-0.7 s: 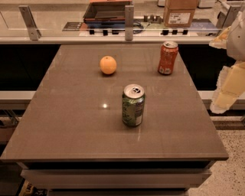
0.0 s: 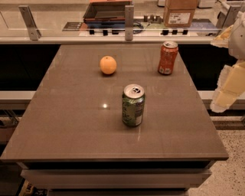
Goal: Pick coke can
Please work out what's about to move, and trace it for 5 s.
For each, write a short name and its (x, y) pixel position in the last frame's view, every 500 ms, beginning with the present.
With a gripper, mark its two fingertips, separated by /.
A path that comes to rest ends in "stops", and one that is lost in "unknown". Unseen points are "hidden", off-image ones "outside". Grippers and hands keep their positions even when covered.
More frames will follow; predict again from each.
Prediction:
white robot gripper: (216, 109)/(212, 42) (209, 99)/(215, 40) (202, 89)/(218, 38) (195, 80)/(219, 37) (187, 74)/(214, 37) (182, 70)/(210, 36) (180, 69)/(210, 37) (179, 67)/(210, 38) (175, 65)/(205, 39) (170, 65)/(196, 40) (165, 66)/(189, 42)

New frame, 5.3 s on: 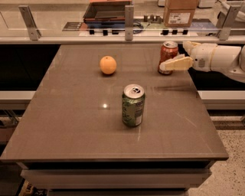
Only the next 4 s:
red coke can: (168, 58) (168, 58) (168, 58) (167, 58) (164, 59) (165, 56) (167, 52) (170, 46) (175, 35)
white robot gripper: (161, 67)/(184, 43) (157, 66)/(177, 43) (154, 65)/(171, 44) (153, 62)/(162, 49) (153, 58)/(158, 50) (154, 55)/(159, 47) (156, 52)/(161, 43) (158, 46)/(163, 37) (163, 35)/(168, 26)

